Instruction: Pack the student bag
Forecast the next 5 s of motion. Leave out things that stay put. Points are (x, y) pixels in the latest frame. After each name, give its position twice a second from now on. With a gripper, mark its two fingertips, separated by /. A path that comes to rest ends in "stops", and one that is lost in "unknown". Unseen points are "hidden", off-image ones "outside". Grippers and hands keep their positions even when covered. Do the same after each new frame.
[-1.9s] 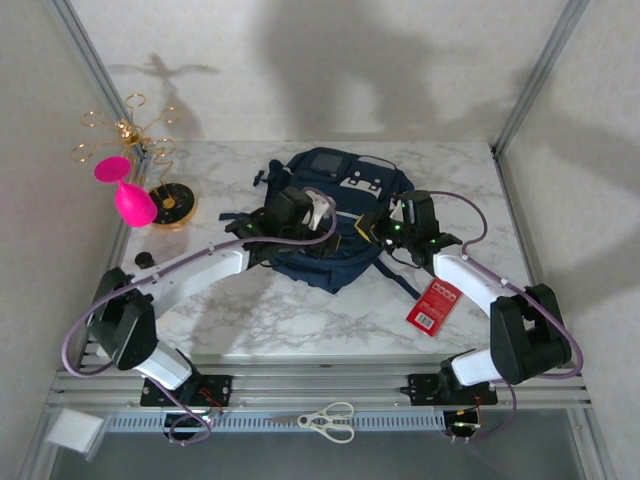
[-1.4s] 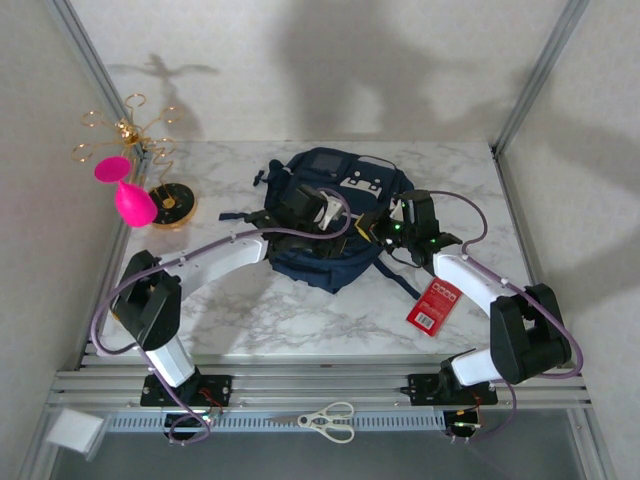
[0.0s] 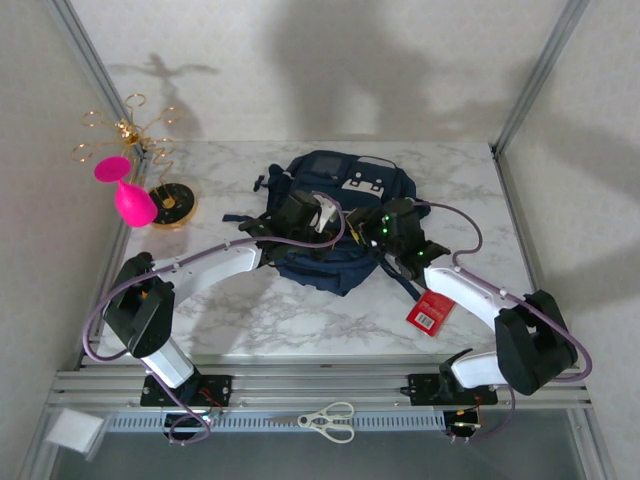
navy blue backpack: (336, 218) (350, 222) (358, 224) (358, 224) (343, 225) (314, 228) stops
left gripper: (333, 244)/(331, 249) (330, 246)/(328, 251) (329, 247)/(327, 252) (329, 247)/(327, 252) (314, 246)/(312, 251) (285, 243)/(285, 248) (287, 239)/(287, 246) (300, 254)/(302, 266) (369, 294)/(367, 304) (396, 297)/(394, 305) (398, 296)/(396, 304)
right gripper: (349, 222)/(353, 231) (379, 215)/(383, 222) (388, 208)/(394, 220) (358, 208)/(367, 228) (320, 216)/(329, 231) (295, 216)/(305, 227) (313, 215)/(325, 225) (346, 231)/(365, 247) (433, 265)/(449, 283) (425, 279)/(443, 306) (417, 284)/(435, 309)

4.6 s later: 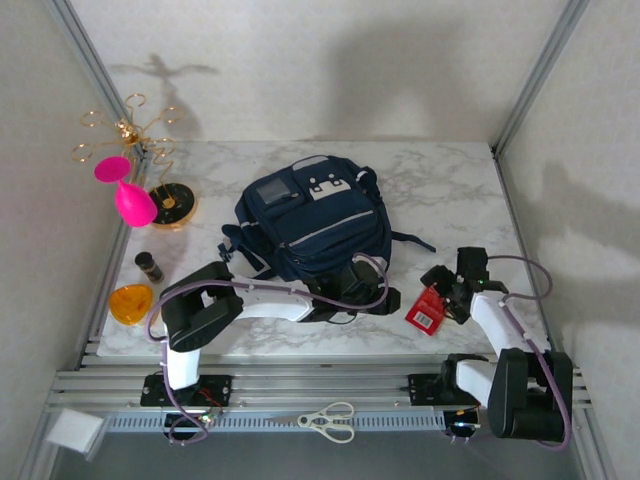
red flat package with barcode: (432, 305) (422, 300) (411, 294) (407, 290) (405, 286) (402, 273) (400, 252) (393, 243) (390, 247) (388, 252) (381, 244)
left gripper: (399, 297)/(397, 305) (398, 295)/(396, 303) (397, 293)/(395, 301) (395, 292)/(393, 300) (392, 291)/(390, 299) (381, 277)/(379, 286) (365, 253)/(361, 266) (343, 250)/(338, 261) (328, 256)/(324, 261) (323, 243)/(319, 247) (331, 237)/(327, 241)
right gripper: (423, 281)/(441, 309) (416, 285)/(434, 309) (408, 288)/(426, 310) (406, 288)/(420, 305) (405, 287)/(414, 299) (405, 275)/(409, 283) (405, 255)/(405, 262) (401, 247)/(398, 252) (398, 250)/(395, 255) (396, 255)/(393, 260) (386, 248)/(384, 253)

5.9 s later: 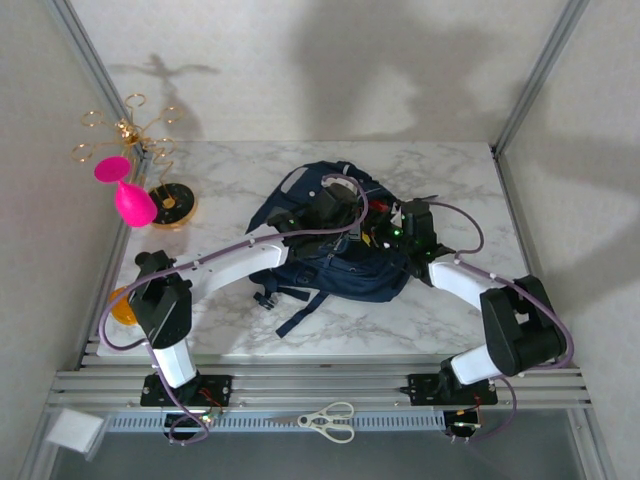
navy blue backpack: (333, 234) (333, 234) (333, 234) (333, 234) (333, 234) (334, 233) (337, 228) (340, 222) stops
left gripper: (350, 229)/(346, 233) (350, 229)/(346, 233) (350, 229)/(346, 233) (370, 228)/(364, 241) (355, 233)/(352, 250) (309, 241)/(311, 256) (316, 241)/(318, 254) (323, 242)/(325, 251) (324, 241)/(326, 250) stops
right gripper: (364, 229)/(363, 235) (370, 220)/(371, 228) (376, 216)/(378, 224) (397, 219)/(402, 231) (381, 236)/(386, 252) (334, 262)/(333, 276) (339, 254)/(338, 268) (344, 246)/(343, 260) (329, 254)/(330, 269) (340, 259)/(341, 268) (349, 261)/(350, 268)

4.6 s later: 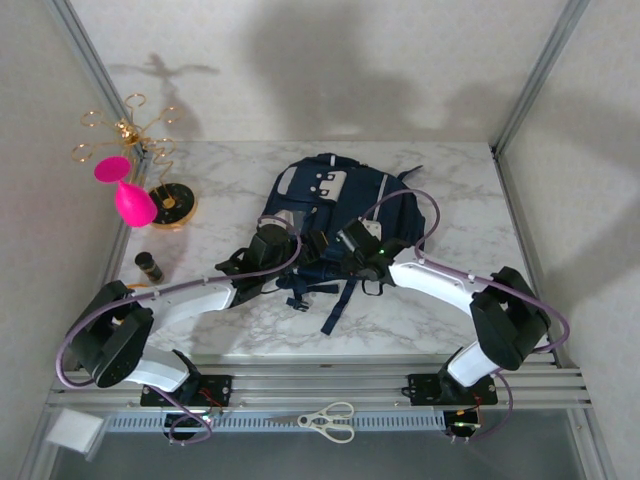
navy blue backpack: (341, 221) (339, 219) (338, 217) (337, 216) (336, 214) (335, 213) (335, 213) (335, 213) (329, 217) (313, 221) (309, 222)
left gripper: (324, 238)/(327, 246) (326, 239)/(329, 247) (330, 241)/(334, 248) (334, 244)/(338, 250) (331, 238)/(336, 250) (334, 232)/(339, 249) (355, 226)/(358, 247) (354, 237)/(357, 244) (337, 239)/(340, 245) (298, 234)/(301, 241) (297, 238)/(301, 245)
right gripper: (343, 260)/(344, 267) (351, 261)/(352, 268) (353, 261)/(354, 268) (355, 262)/(356, 269) (362, 261)/(362, 268) (367, 260)/(367, 267) (367, 260)/(367, 267) (368, 259)/(368, 266) (375, 251)/(375, 258) (365, 244)/(368, 257) (345, 248)/(349, 262)

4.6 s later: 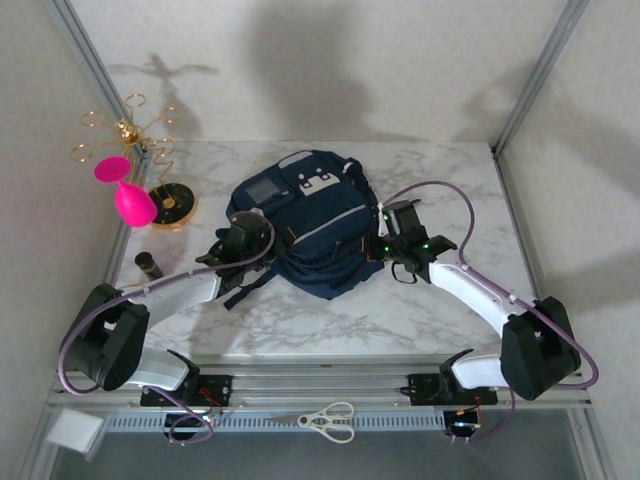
navy blue backpack: (310, 222) (309, 222) (309, 222) (308, 221) (307, 222) (306, 224) (305, 225) (306, 221) (296, 225) (289, 225) (290, 222)
left gripper: (290, 233)/(293, 240) (299, 239)/(303, 246) (302, 242)/(306, 248) (299, 241)/(303, 247) (291, 238)/(294, 247) (282, 234)/(283, 250) (294, 243)/(296, 260) (299, 249)/(301, 255) (268, 242)/(271, 248) (251, 237)/(254, 243) (269, 230)/(268, 247)
right gripper: (363, 242)/(367, 257) (340, 249)/(344, 263) (327, 253)/(331, 264) (328, 253)/(330, 262) (325, 257)/(326, 266) (316, 263)/(317, 272) (311, 266)/(312, 275) (316, 265)/(317, 274) (342, 249)/(343, 257) (339, 241)/(341, 249) (343, 235)/(345, 243)

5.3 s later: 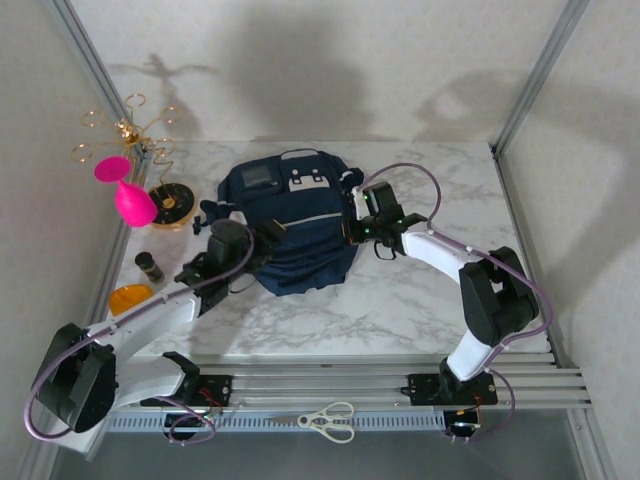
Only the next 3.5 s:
left gripper: (280, 225)/(276, 250) (323, 221)/(319, 247) (320, 238)/(319, 245) (299, 234)/(299, 241) (289, 231)/(289, 238) (262, 220)/(256, 247) (214, 222)/(218, 246) (204, 236)/(213, 254)
right gripper: (345, 231)/(348, 239) (345, 233)/(348, 241) (343, 233)/(346, 241) (333, 233)/(337, 242) (326, 233)/(331, 242) (358, 225)/(363, 239) (411, 224)/(412, 240) (426, 236)/(427, 253)

